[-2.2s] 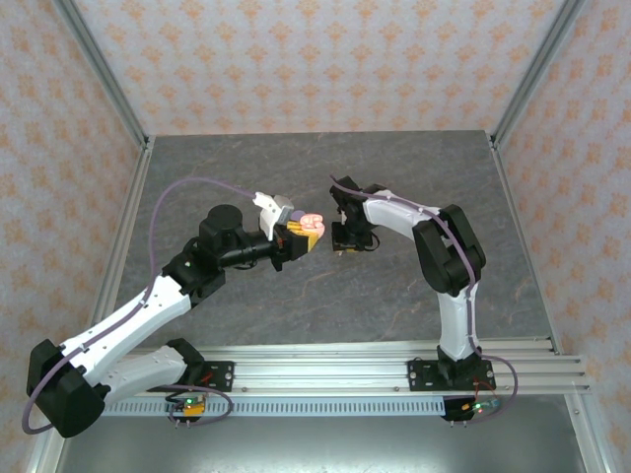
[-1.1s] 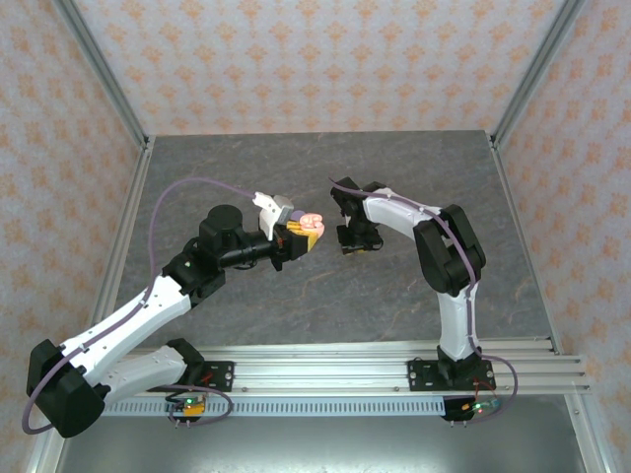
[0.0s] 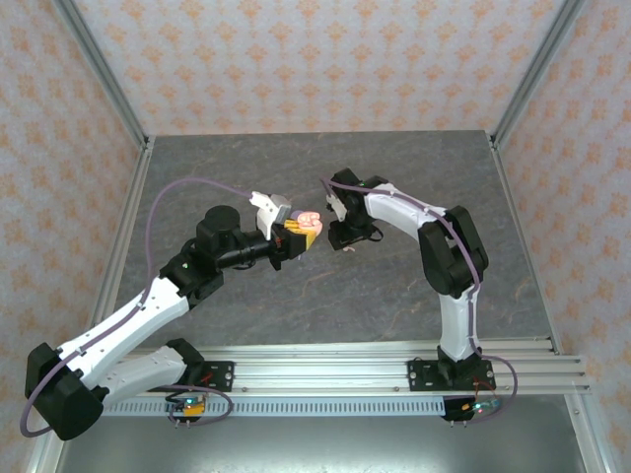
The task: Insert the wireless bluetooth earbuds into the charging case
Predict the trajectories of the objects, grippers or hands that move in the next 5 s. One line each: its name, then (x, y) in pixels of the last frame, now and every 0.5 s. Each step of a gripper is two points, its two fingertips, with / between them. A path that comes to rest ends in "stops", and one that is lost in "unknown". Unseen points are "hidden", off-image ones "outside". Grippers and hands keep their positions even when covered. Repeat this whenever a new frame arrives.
robot's right gripper: (338, 246)/(351, 241) (339, 249)/(352, 244) (341, 253)/(353, 249) (341, 250)/(352, 247) (344, 249)/(353, 246) (345, 248)/(353, 246) (346, 248)/(352, 247) (344, 242)/(350, 241) (341, 216)/(346, 217) (330, 205)/(335, 205) (320, 204)/(326, 204)

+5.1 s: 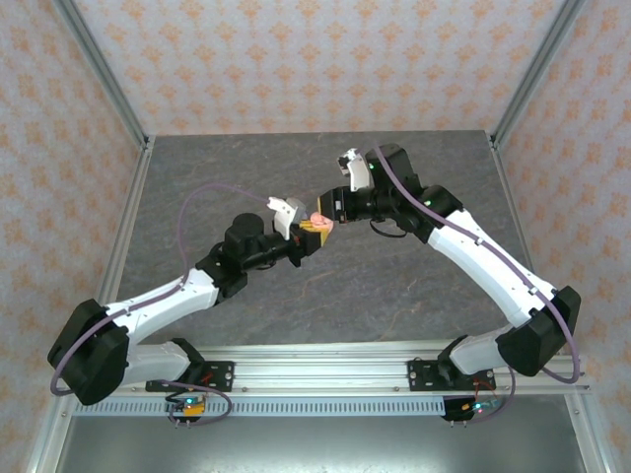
pink charging case: (321, 222) (325, 220) (327, 218) (327, 217) (327, 216) (327, 216) (329, 218) (332, 223) (328, 233) (328, 236) (327, 239)
pink earbud: hidden hidden hidden hidden hidden hidden hidden (330, 223) (330, 234) (330, 236) (330, 240)
robot's left gripper: (322, 228)/(326, 231) (327, 226)/(330, 229) (329, 223)/(332, 226) (330, 220)/(333, 223) (330, 220)/(333, 223) (330, 219)/(333, 222) (330, 221)/(333, 223) (332, 228)/(335, 231) (327, 239)/(330, 243) (327, 241)/(330, 246) (326, 244)/(329, 249)
robot's right gripper: (319, 205)/(325, 204) (320, 204)/(326, 203) (321, 203)/(327, 202) (321, 203)/(327, 202) (322, 204)/(328, 203) (322, 206)/(328, 204) (321, 208)/(330, 206) (325, 205)/(336, 204) (328, 208)/(337, 207) (324, 216)/(330, 216) (319, 224)/(325, 224)

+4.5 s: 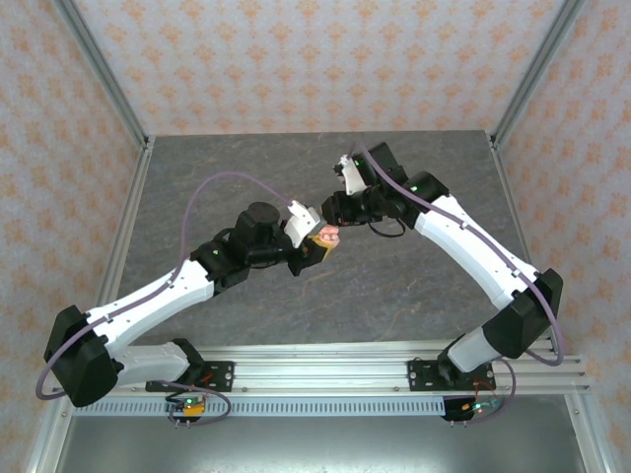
pink charging case: (328, 236) (327, 239) (326, 239) (319, 233) (303, 214) (290, 200) (285, 195) hidden hidden hidden hidden
robot's left gripper: (327, 241)/(330, 246) (326, 244)/(329, 249) (322, 243)/(326, 247) (318, 237)/(322, 241) (300, 219)/(305, 220) (287, 207)/(292, 207) (283, 200)/(287, 200) (278, 206)/(282, 205) (270, 206)/(282, 202) (254, 203)/(272, 201) (275, 202)/(298, 207)
robot's right gripper: (324, 216)/(331, 216) (319, 224)/(325, 224) (320, 226)/(326, 226) (327, 221)/(335, 221) (371, 211)/(380, 214) (381, 222)/(390, 224) (383, 230)/(392, 232) (382, 232)/(392, 234) stops

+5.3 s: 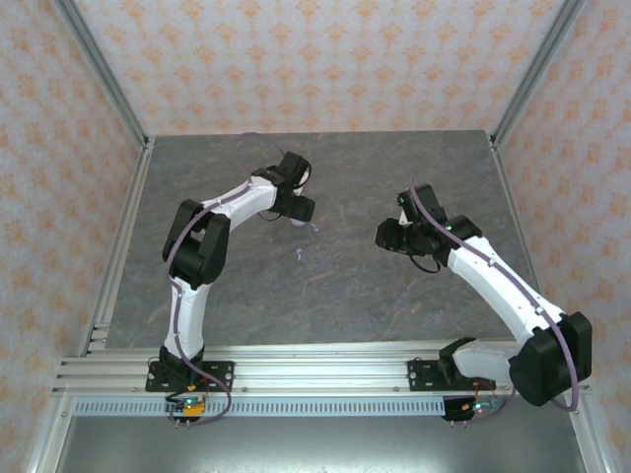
purple charging case: (299, 218) (299, 218) (297, 218) hidden hidden hidden hidden (349, 252) (349, 252) (351, 254) (354, 255)
robot's left gripper: (282, 207)/(304, 213) (287, 215)/(308, 221) (290, 215)/(304, 219) (315, 215)/(329, 222) (345, 245)/(357, 254) (343, 245)/(358, 258) (340, 237)/(357, 252) (323, 251)/(332, 253) (331, 260)/(334, 260) (338, 257)/(341, 257) (339, 252)/(343, 252)
robot's right gripper: (381, 237)/(392, 240) (381, 238)/(392, 241) (382, 239)/(393, 241) (391, 242)/(402, 246) (404, 252)/(415, 257) (402, 253)/(412, 258) (392, 253)/(402, 258) (369, 241)/(375, 243) (359, 232)/(361, 233) (355, 239)/(357, 239) (361, 247)/(364, 247)

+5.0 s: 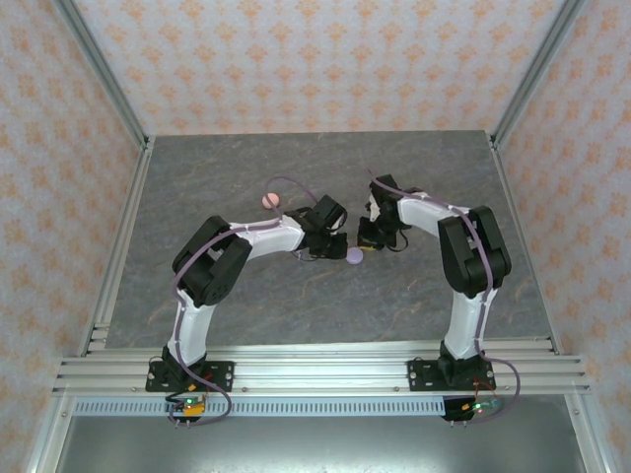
robot's left gripper: (339, 253)/(343, 253) (341, 249)/(345, 249) (338, 245)/(347, 246) (334, 241)/(339, 241) (337, 261)/(340, 262) (340, 264)/(343, 264) (341, 262)/(344, 262) (328, 256)/(337, 256) (332, 252)/(345, 250) (338, 257)/(351, 254) (341, 261)/(355, 258)
robot's right gripper: (361, 247)/(364, 247) (365, 254)/(369, 255) (369, 259)/(373, 260) (370, 248)/(374, 249) (367, 248)/(370, 249) (364, 251)/(368, 252) (366, 254)/(369, 254) (375, 248)/(379, 249) (366, 251)/(373, 254) (363, 254)/(369, 257) (362, 256)/(367, 258)

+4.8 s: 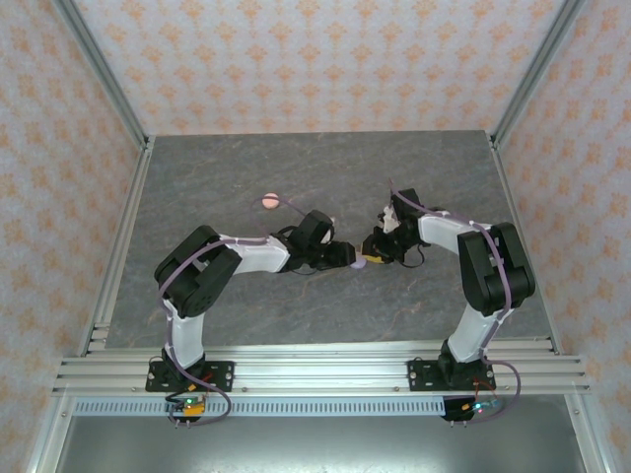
robot's left gripper: (340, 261)/(354, 258) (346, 260)/(357, 257) (349, 258)/(358, 254) (351, 257)/(357, 255) (344, 236)/(350, 233) (334, 219)/(340, 218) (334, 255)/(346, 256) (342, 242)/(364, 255) (334, 251)/(353, 262) (332, 249)/(344, 252) (332, 245)/(338, 246)
robot's right gripper: (363, 255)/(368, 258) (361, 256)/(365, 258) (361, 255)/(365, 257) (363, 254)/(369, 258) (371, 228)/(377, 232) (375, 219)/(383, 222) (373, 246)/(381, 250) (388, 253)/(398, 258) (385, 260)/(394, 265) (378, 262)/(383, 265) (370, 257)/(378, 263)

